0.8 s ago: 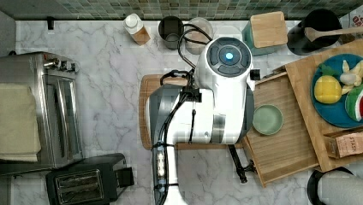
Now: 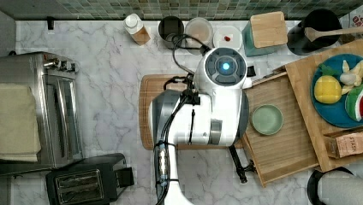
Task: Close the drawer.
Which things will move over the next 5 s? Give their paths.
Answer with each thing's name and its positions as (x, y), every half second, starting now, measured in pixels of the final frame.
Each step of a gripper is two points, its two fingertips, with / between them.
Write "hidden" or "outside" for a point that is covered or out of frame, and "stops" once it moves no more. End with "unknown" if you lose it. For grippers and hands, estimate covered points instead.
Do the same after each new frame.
wooden drawer with black handle: (274, 127) (274, 127) (274, 127) (274, 127) (274, 127) (274, 127) (274, 127) (276, 127) (289, 122) (303, 117) (318, 112)
small green bowl: (267, 119) (267, 119) (267, 119) (267, 119) (267, 119) (267, 119) (267, 119) (269, 119) (282, 114) (296, 109) (305, 106)
gripper: (206, 95)/(202, 93) (205, 115)/(199, 113) (205, 125)/(200, 125) (206, 133)/(201, 133) (206, 140)/(201, 142) (208, 138)/(204, 140) (216, 142)/(212, 143) (229, 144)/(225, 146) (240, 137)/(236, 139) (256, 134)/(252, 135) (268, 127)/(264, 129)

